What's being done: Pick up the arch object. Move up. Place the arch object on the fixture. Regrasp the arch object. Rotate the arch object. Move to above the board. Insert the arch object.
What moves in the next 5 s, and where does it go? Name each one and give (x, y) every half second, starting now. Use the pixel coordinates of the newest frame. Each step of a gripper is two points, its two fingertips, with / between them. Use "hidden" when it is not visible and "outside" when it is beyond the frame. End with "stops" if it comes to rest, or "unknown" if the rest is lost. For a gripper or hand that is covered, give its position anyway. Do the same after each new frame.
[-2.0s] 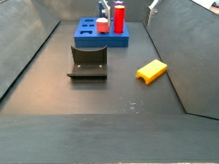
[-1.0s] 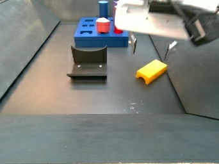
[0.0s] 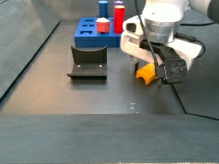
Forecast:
yellow arch block: (152, 72) (152, 72) (153, 73) (152, 72) (153, 70) (154, 63) (157, 52) (162, 35) (167, 19) (151, 20) (135, 21)
gripper: (136, 72)/(158, 82) (141, 71)/(161, 82) (145, 74)/(155, 79) (145, 73)/(154, 78) (145, 73)/(155, 78) (147, 65)/(157, 70) (149, 56)/(159, 60) (153, 40)/(165, 45) (158, 23)/(171, 27) (141, 25)/(154, 27) (126, 26)/(139, 28)

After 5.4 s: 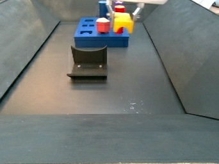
yellow arch block: (123, 22) (110, 19) (97, 15) (88, 20) (87, 38) (88, 54) (88, 57) stops
gripper: (115, 27)/(127, 28) (102, 24)/(115, 25) (90, 22)/(104, 22) (80, 22)/(94, 22) (82, 44)/(94, 44) (82, 62)/(94, 62) (74, 59)/(99, 59) (70, 43)/(98, 42) (69, 22)/(98, 20) (72, 6)/(100, 3) (72, 7)/(100, 4)

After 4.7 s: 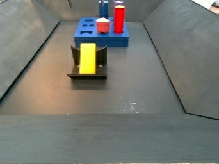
yellow arch block: (88, 59) (88, 59) (88, 59) (88, 59) (88, 59) (88, 59) (88, 59) (88, 59) (92, 55) (99, 48) (106, 41)
gripper: (72, 6)/(100, 3) (72, 8)/(100, 4) (72, 7)/(101, 4) (72, 5)/(102, 4) (71, 4)/(102, 3) (75, 19)/(104, 16) (78, 39)/(104, 36) (78, 53)/(103, 50) (78, 53)/(103, 51) (88, 49)/(99, 48) (99, 34)/(111, 33)

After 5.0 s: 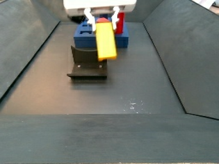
yellow arch block: (106, 41) (121, 23) (139, 10) (151, 8) (152, 10) (151, 12) (152, 14) (154, 13) (156, 13) (158, 13) (158, 13)
gripper: (99, 34)/(111, 33) (112, 14)/(126, 13) outside outside outside outside outside/(159, 0) outside outside outside outside

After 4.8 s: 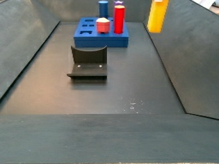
yellow arch block: (158, 13) (158, 14) (157, 14) (156, 13) (156, 13) (155, 17) (151, 33) (148, 48) (145, 57) stops
gripper: outside outside outside outside outside (162, 3)/(148, 3) (156, 25)/(144, 25) (152, 41)/(141, 41) (150, 49)/(139, 49) (156, 49)/(132, 49) (160, 36)/(134, 35)

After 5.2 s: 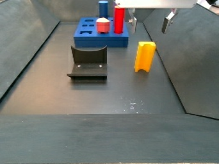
gripper: (161, 32)/(135, 32) (159, 31)/(137, 35) (155, 29)/(140, 37) (151, 28)/(145, 38) (147, 28)/(150, 39) (143, 28)/(154, 39) (139, 28)/(159, 38) (136, 30)/(161, 37) (135, 31)/(162, 35) (135, 33)/(162, 34) (134, 42)/(160, 42)

